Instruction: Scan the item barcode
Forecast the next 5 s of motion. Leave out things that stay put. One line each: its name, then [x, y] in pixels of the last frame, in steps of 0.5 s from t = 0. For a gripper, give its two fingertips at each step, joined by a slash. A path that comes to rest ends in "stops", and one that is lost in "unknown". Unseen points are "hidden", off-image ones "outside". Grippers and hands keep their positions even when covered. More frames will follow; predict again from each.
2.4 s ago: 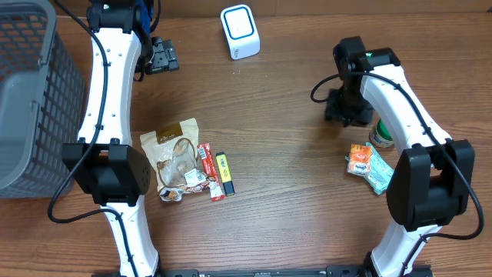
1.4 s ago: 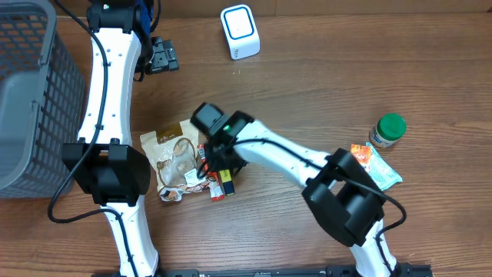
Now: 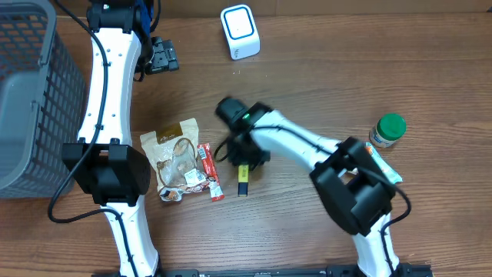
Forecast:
yellow highlighter: [243, 175] [248, 175] [248, 175] [248, 175] [272, 152] [280, 144] stops
robot's right gripper: [239, 162]/[250, 161] [250, 156]/[265, 158] [248, 162]/[262, 167] [243, 174]/[252, 178] [270, 151]/[279, 151] [282, 132]/[296, 136] [277, 145]/[285, 147] [271, 144]/[283, 147] [274, 137]/[286, 140] [271, 143]/[282, 145] [272, 138]/[283, 139]

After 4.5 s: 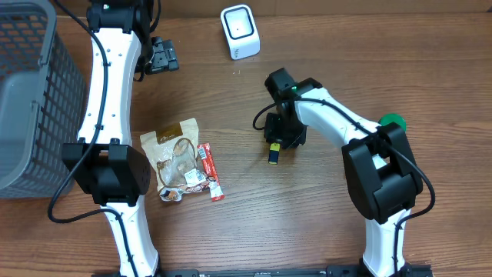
yellow highlighter: [276, 143] [276, 143] [276, 143] [277, 143] [278, 144] [280, 145] [280, 145] [280, 145] [279, 148] [280, 150] [281, 152]
robot's right gripper: [271, 143]/[282, 145] [272, 138]/[283, 139] [275, 137]/[285, 138] [275, 141]/[282, 142] [276, 143]/[285, 144] [275, 137]/[283, 138] [275, 138]/[284, 139] [275, 140]/[284, 140] [275, 142]/[283, 142] [275, 148]/[284, 148] [279, 152]/[285, 152]

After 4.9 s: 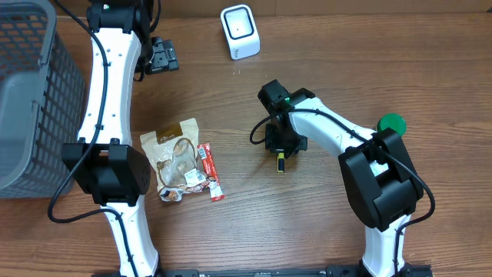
yellow highlighter: [281, 152] [283, 154] [284, 155] [285, 155] [284, 154] [281, 152] [276, 147] [259, 134] [242, 120] [230, 112] [229, 112]
robot's left gripper: [128, 79]/[167, 69] [128, 79]/[167, 69] [128, 79]/[167, 69] [128, 79]/[167, 69] [128, 79]/[167, 69] [128, 79]/[167, 69] [128, 79]/[167, 69] [128, 79]/[167, 69] [128, 79]/[167, 69] [128, 79]/[167, 69] [135, 68]/[173, 57]
robot's right gripper: [279, 152]/[285, 152] [279, 157]/[290, 157] [282, 162]/[291, 163] [282, 165]/[292, 166] [283, 167]/[293, 167] [285, 168]/[290, 168] [271, 148]/[272, 148] [253, 119]/[254, 119] [240, 125]/[242, 124] [234, 125]/[235, 125] [234, 126]/[235, 125]

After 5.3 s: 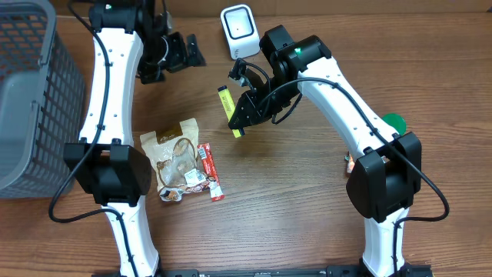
yellow highlighter: [229, 112] [228, 111] [225, 105] [224, 105] [223, 105] [221, 105] [219, 105] [218, 104] [229, 83] [228, 42] [230, 9]
robot's left gripper: [170, 79]/[204, 65] [191, 90]/[224, 77] [192, 93]/[226, 83] [190, 93]/[224, 85] [187, 95]/[222, 87] [185, 97]/[220, 89] [180, 98]/[217, 91] [178, 99]/[215, 92] [145, 47]/[176, 29] [118, 40]/[143, 16] [118, 40]/[144, 16]
robot's right gripper: [234, 126]/[235, 125] [233, 124]/[234, 124] [229, 119]/[230, 119] [229, 118]/[230, 118] [228, 118]/[229, 118] [228, 117]/[229, 117] [227, 117]/[228, 117] [227, 117]/[228, 116] [233, 98]/[234, 98] [237, 26]/[238, 26] [233, 26]/[234, 26]

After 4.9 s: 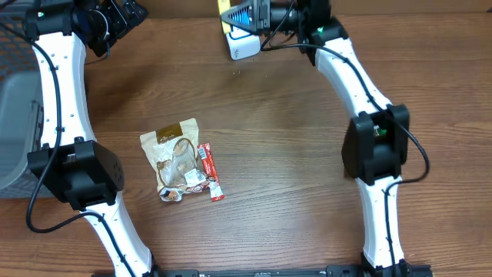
yellow highlighter: [224, 6] [240, 20] [235, 30] [234, 37] [237, 37] [259, 50] [293, 73] [310, 96] [323, 118] [335, 141] hidden
robot's right gripper: [228, 21]/[228, 21] [243, 35]/[243, 36] [234, 42]/[235, 42] [234, 49]/[235, 49] [236, 49]/[236, 50] [246, 31]/[247, 31] [292, 80]/[294, 80] [333, 121]/[335, 121] [345, 139]/[349, 139] [334, 139]/[350, 139] [273, 141]/[288, 141]

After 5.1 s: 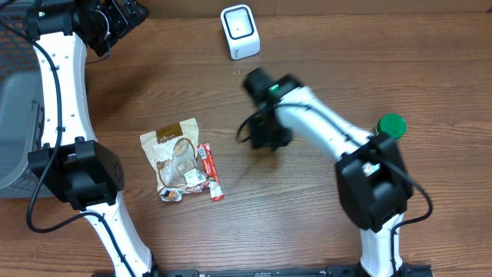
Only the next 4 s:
robot's right gripper: [257, 146]/[272, 145] [179, 179]/[195, 170] [188, 163]/[203, 155] [214, 154]/[215, 154] [199, 168]/[203, 166] [192, 178]/[205, 172] [184, 188]/[197, 182] [204, 177]/[217, 172] [208, 183]/[222, 178]

